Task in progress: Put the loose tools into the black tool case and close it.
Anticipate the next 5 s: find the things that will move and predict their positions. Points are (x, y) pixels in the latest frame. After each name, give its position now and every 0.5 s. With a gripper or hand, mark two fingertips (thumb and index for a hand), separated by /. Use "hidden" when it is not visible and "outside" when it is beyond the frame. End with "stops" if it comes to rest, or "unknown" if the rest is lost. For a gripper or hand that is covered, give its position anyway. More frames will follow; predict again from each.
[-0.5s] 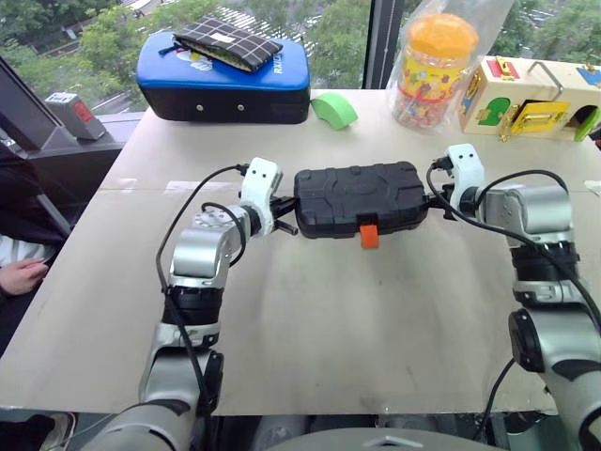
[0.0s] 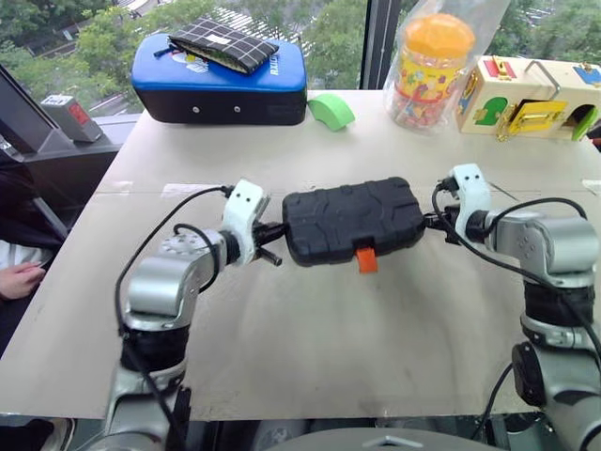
black tool case with orange latch: (353, 222) (357, 228) (362, 235) stops
left gripper: (294, 228)/(292, 225) (317, 241)/(312, 233) (340, 253)/(332, 241) (344, 252)/(336, 241) stops
right gripper: (416, 222)/(418, 218) (395, 256)/(399, 251) (375, 290)/(379, 285) (376, 286)/(381, 281) (373, 282)/(378, 277) (372, 278)/(376, 273) (375, 273)/(380, 269) (380, 284)/(399, 272) (377, 283)/(393, 273) (375, 280)/(389, 272) (374, 279)/(384, 274)
human hand: (40, 263)/(46, 271) (40, 249)/(46, 257) (39, 236)/(47, 242) (39, 237)/(47, 243) (43, 237)/(51, 243) (46, 237)/(54, 244) stops

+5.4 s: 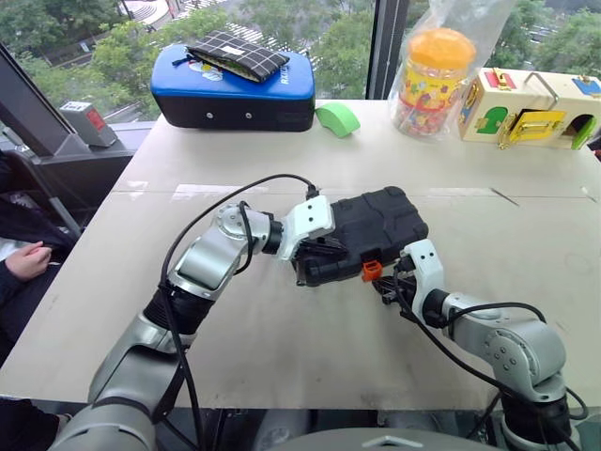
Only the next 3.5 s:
left gripper: (348, 251)/(340, 241) (350, 251)/(342, 241) (351, 251)/(343, 241) (352, 250)/(343, 241) (352, 249)/(344, 240) (352, 248)/(344, 239) (360, 245)/(348, 240) (285, 300)/(265, 269)
right gripper: (372, 280)/(379, 275) (371, 274)/(377, 271) (370, 275)/(376, 271) (369, 275)/(375, 271) (368, 274)/(375, 269) (368, 270)/(375, 265) (366, 231)/(375, 224) (471, 326)/(499, 283)

